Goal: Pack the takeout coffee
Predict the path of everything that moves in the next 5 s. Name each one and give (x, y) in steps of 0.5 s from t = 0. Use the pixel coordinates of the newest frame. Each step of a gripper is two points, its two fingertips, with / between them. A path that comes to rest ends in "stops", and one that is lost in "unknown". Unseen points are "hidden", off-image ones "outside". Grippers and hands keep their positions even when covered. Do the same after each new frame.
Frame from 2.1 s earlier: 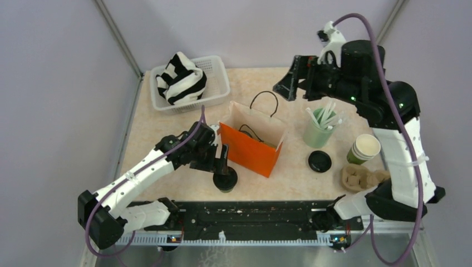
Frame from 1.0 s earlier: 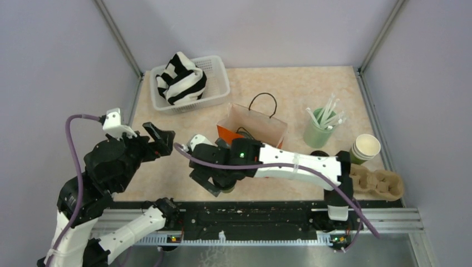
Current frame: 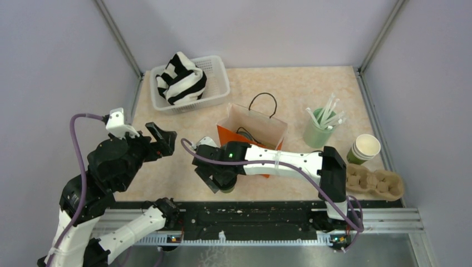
green coffee cup with black lid: (225, 179) (225, 179) (225, 179) (225, 179) (233, 171) (255, 148) (277, 126) (282, 116) (264, 128) hidden hidden
robot's left gripper: (152, 136)/(175, 132) (152, 136)/(176, 132) (153, 136)/(176, 132) (154, 136)/(177, 132) (157, 133)/(180, 129) (203, 89)/(228, 90) (224, 106)/(240, 108) (225, 118)/(234, 120) (230, 113)/(230, 113) (228, 111)/(228, 111) (230, 116)/(230, 116)
robot's right gripper: (216, 185)/(232, 169) (216, 184)/(232, 169) (217, 184)/(234, 169) (218, 184)/(233, 170) (218, 179)/(231, 166) (267, 118)/(284, 104) (295, 118)/(315, 106) (281, 127)/(299, 113) (263, 131)/(277, 116) (255, 140)/(266, 124) (253, 154)/(261, 137)

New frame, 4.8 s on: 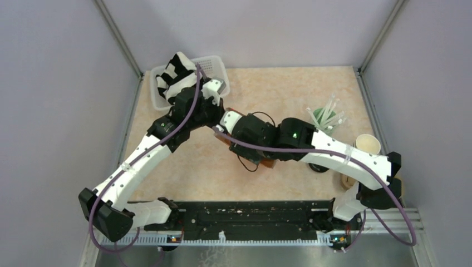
orange paper bag: (249, 137) (251, 139) (252, 139) (251, 141) (251, 142) stops
coffee cup with black lid: hidden hidden (241, 131) (240, 133) (239, 135) hidden hidden hidden (237, 142) hidden hidden
robot's left gripper: (229, 116)/(229, 116) (230, 115)/(230, 115) (230, 115)/(230, 115) (228, 120)/(228, 120) (225, 126)/(225, 126) (223, 131)/(223, 131) (224, 132)/(224, 132) (224, 134)/(224, 134) (223, 135)/(223, 135) (221, 128)/(221, 128) (218, 125)/(218, 125)
robot's right gripper: (251, 150)/(260, 133) (256, 152)/(265, 135) (259, 156)/(264, 138) (262, 153)/(266, 136) (263, 155)/(267, 138) (261, 154)/(264, 137) (264, 151)/(267, 134) (268, 157)/(271, 140) (268, 154)/(271, 138) (266, 152)/(270, 136) (261, 150)/(263, 134)

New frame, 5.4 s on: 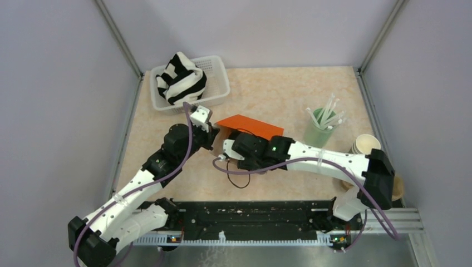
robot's left gripper: (219, 129)/(219, 129) (220, 135)/(220, 135) (218, 137)/(218, 137) (219, 137)/(219, 137) (219, 136)/(219, 136) (220, 136)/(220, 136) (223, 138)/(223, 138) stops
robot's right gripper: (259, 159)/(261, 143) (254, 160)/(257, 144) (260, 157)/(262, 141) (260, 154)/(260, 138) (262, 151)/(261, 135) (263, 146)/(263, 131) (267, 145)/(267, 130) (267, 144)/(268, 129) (264, 144)/(263, 130) (258, 152)/(258, 136) (260, 161)/(260, 145)

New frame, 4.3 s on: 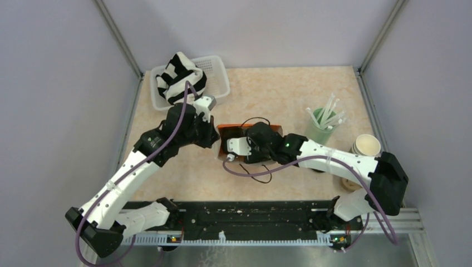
coffee cup with black lid: (234, 140) (232, 147) (232, 153) (235, 157) (237, 155) stops
white wrapped straw: (315, 122) (315, 122) (315, 122) (315, 122) hidden hidden hidden (315, 122) (313, 108) (300, 100) (269, 124)
robot's left gripper: (219, 137)/(219, 137) (222, 141)/(222, 141) (219, 141)/(219, 141) (220, 143)/(220, 143) (223, 140)/(223, 140) (220, 137)/(226, 137) (212, 133)/(228, 134) (203, 126)/(221, 127) (201, 123)/(219, 125) (200, 119)/(219, 121) (199, 116)/(218, 119)
robot's right gripper: (258, 149)/(258, 134) (260, 159)/(259, 144) (260, 164)/(260, 148) (259, 167)/(260, 144) (256, 158)/(261, 134) (268, 121)/(288, 98) (300, 99)/(322, 90) (307, 111)/(315, 107) (310, 104)/(310, 104) (323, 83)/(323, 83) (287, 108)/(287, 108)

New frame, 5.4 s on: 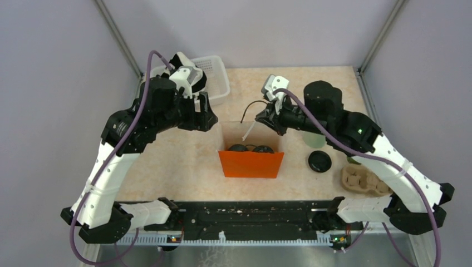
white wrapped straw: (251, 128) (255, 133) (254, 137) (241, 142) stops
white wrapped straw: hidden (328, 113) hidden (328, 113) (328, 113) (328, 113) (327, 113) (326, 95) (303, 108) (279, 122) (261, 134)
robot's right gripper: (256, 117)/(256, 117) (256, 114)/(256, 114) (256, 106)/(269, 92) (317, 109)/(334, 106) (328, 98)/(336, 99) (328, 95)/(334, 96) (331, 96)/(331, 96) (339, 77)/(339, 77) (316, 87)/(316, 87) (296, 93)/(296, 93) (264, 123)/(264, 123)

